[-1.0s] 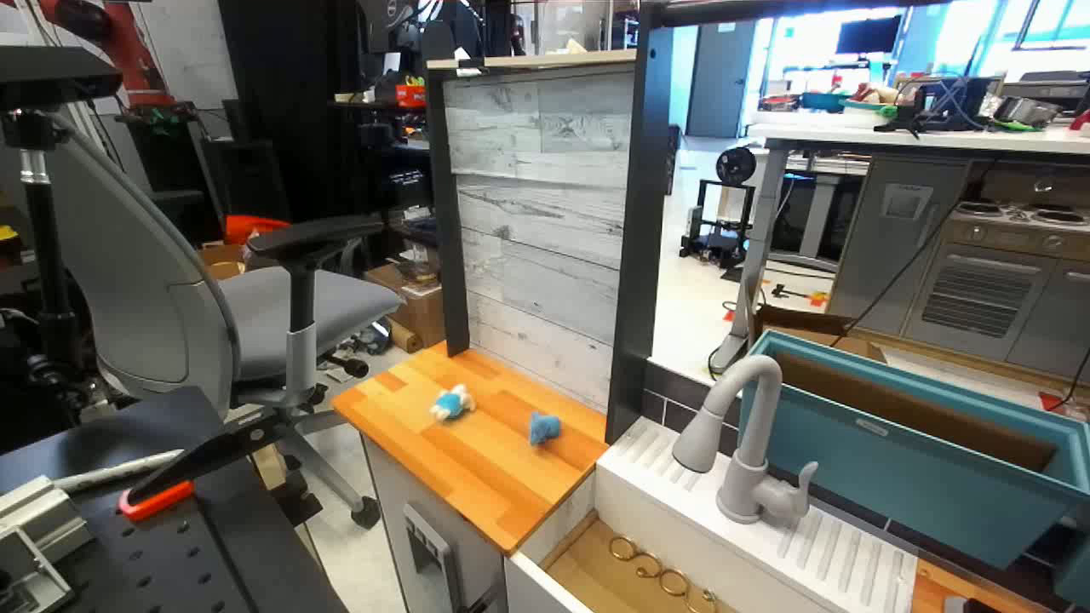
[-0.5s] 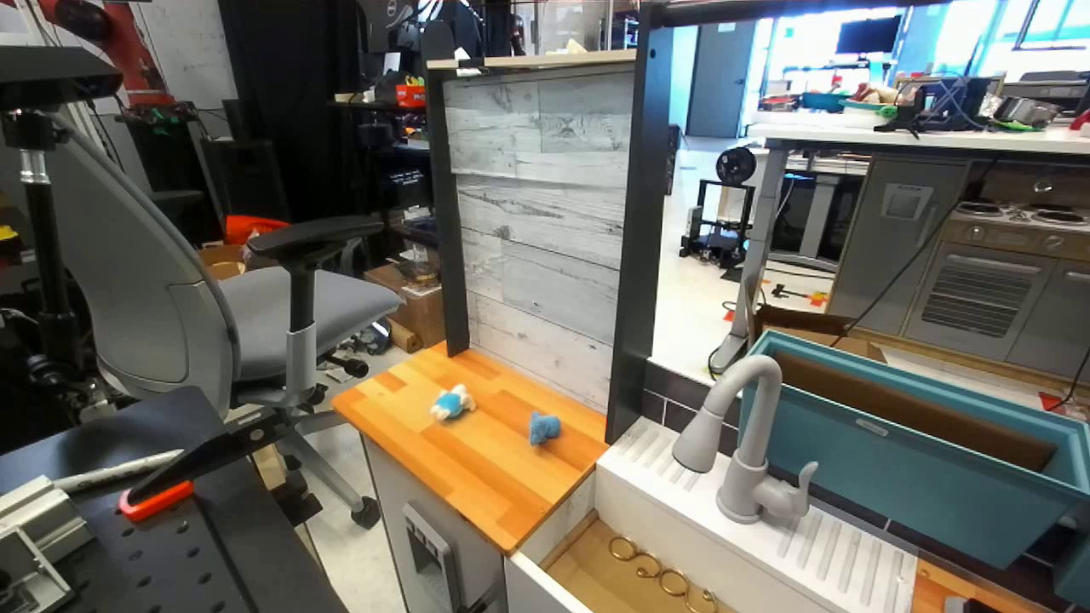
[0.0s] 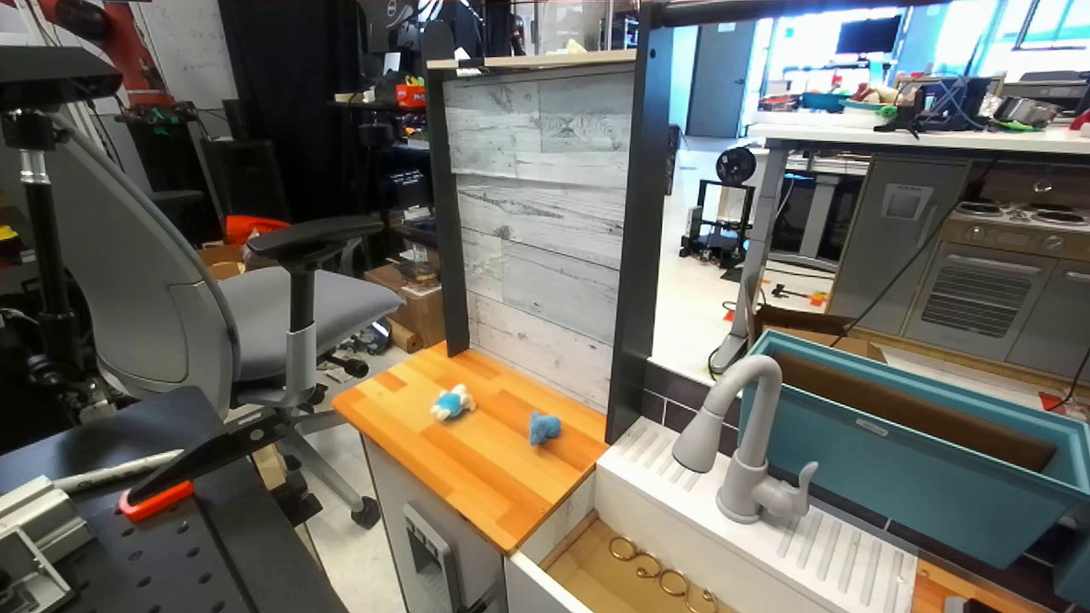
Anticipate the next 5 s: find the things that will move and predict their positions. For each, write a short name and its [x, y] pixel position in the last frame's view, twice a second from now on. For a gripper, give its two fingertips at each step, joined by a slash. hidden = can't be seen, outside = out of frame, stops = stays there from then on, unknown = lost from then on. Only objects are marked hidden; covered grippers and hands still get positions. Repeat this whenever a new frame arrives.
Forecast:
gripper: outside outside outside outside/[559, 91] [1016, 445]/[681, 380] outside/[760, 537] [894, 565]/[738, 500] [773, 483]/[669, 442] [707, 480]/[619, 442] [705, 472]/[621, 438] [695, 466]/[611, 435]

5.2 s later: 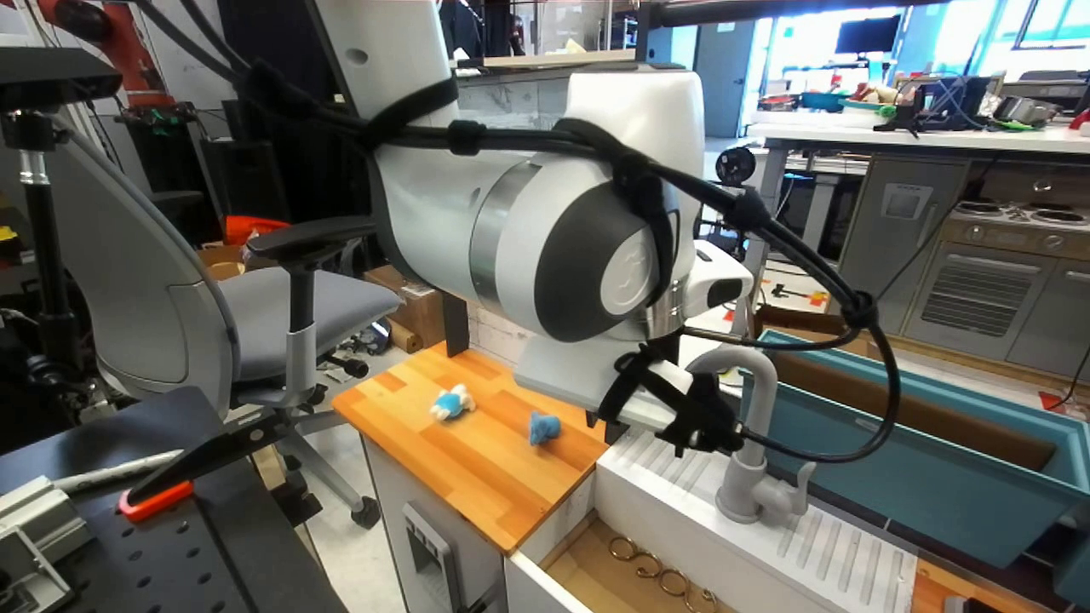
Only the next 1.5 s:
gripper: [676, 454]/[597, 427] [619, 435]/[547, 418] [607, 464]/[530, 445] [616, 505]/[529, 477]

